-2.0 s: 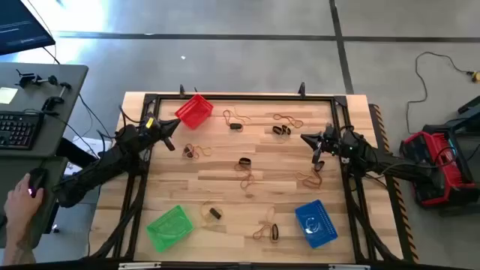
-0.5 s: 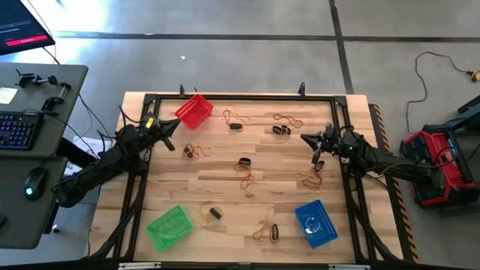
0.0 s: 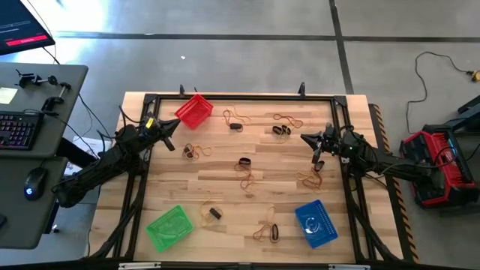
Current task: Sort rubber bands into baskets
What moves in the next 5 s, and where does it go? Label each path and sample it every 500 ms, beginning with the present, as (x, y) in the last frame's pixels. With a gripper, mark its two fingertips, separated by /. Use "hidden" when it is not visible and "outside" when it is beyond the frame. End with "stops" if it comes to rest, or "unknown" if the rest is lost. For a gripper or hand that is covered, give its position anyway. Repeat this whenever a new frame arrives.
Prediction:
robot's right gripper: (301, 136)/(301, 136) (301, 136)/(301, 136) (301, 136)/(301, 136) (301, 134)/(301, 134) (302, 133)/(302, 133) (293, 130)/(293, 130) (274, 137)/(274, 137) (260, 146)/(260, 146) (249, 156)/(250, 153) (244, 161)/(248, 155) (240, 169)/(244, 161)

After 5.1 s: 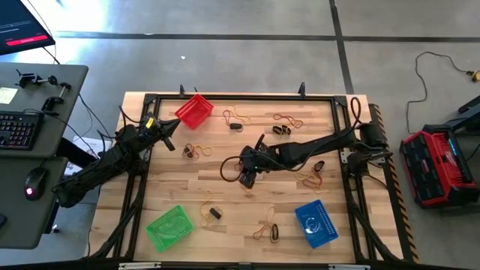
robot's right gripper: (240, 170)/(243, 164) (239, 177)/(243, 170) (244, 177)/(248, 170) (252, 176)/(257, 170) (253, 176)/(258, 170) (254, 177)/(256, 175) (253, 175)/(253, 175) (252, 174)/(252, 174) (244, 161)/(244, 161) (242, 157)/(242, 157) (241, 157)/(241, 157)

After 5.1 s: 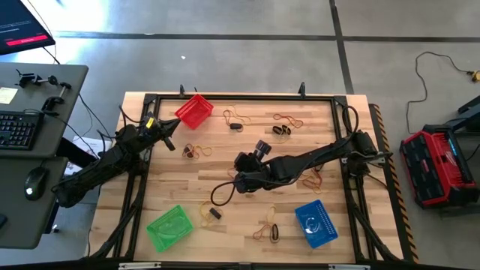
robot's right gripper: (241, 157)/(241, 157) (247, 176)/(247, 176) (276, 195)/(276, 195) (291, 200)/(291, 200) (305, 191)/(305, 191) (300, 193)/(300, 193) (278, 192)/(278, 192) (248, 172)/(248, 172) (225, 179)/(225, 179) (215, 184)/(215, 184) (212, 186)/(212, 186)

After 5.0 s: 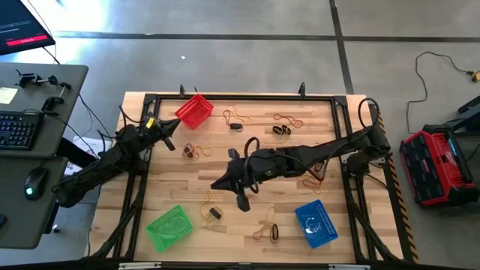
orange rubber band: (209, 194) (188, 200) (176, 211) (172, 217) (171, 220) (171, 222) (171, 222) (174, 222) (177, 222) stops
robot's right gripper: (212, 186)/(212, 186) (190, 194)/(190, 194) (180, 204)/(180, 204) (175, 209)/(175, 209) (175, 213)/(175, 213) (174, 211)/(174, 211) (176, 215)/(176, 215) (178, 215)/(178, 215) (184, 216)/(184, 216) (184, 217)/(184, 215) (183, 215)/(184, 211)

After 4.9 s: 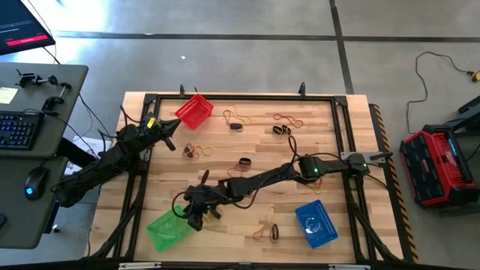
robot's right gripper: (183, 216)/(184, 212) (188, 203)/(189, 202) (194, 185)/(194, 185) (196, 180)/(196, 180) (201, 178)/(201, 178) (219, 167)/(219, 167) (233, 160)/(233, 160) (258, 144)/(258, 144) (274, 134)/(274, 134) (276, 131)/(281, 127) (276, 130)/(280, 125)

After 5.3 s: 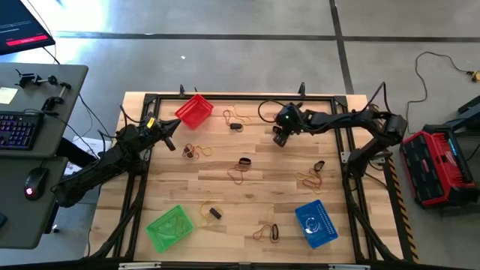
robot's right gripper: (274, 132)/(278, 127) (273, 132)/(274, 130) (261, 125)/(261, 124) (264, 131)/(264, 131) (263, 166)/(263, 166) (269, 183)/(269, 183) (292, 198)/(292, 198) (302, 207)/(302, 207) (306, 211)/(306, 211) (307, 214)/(307, 214) (309, 215)/(310, 215)

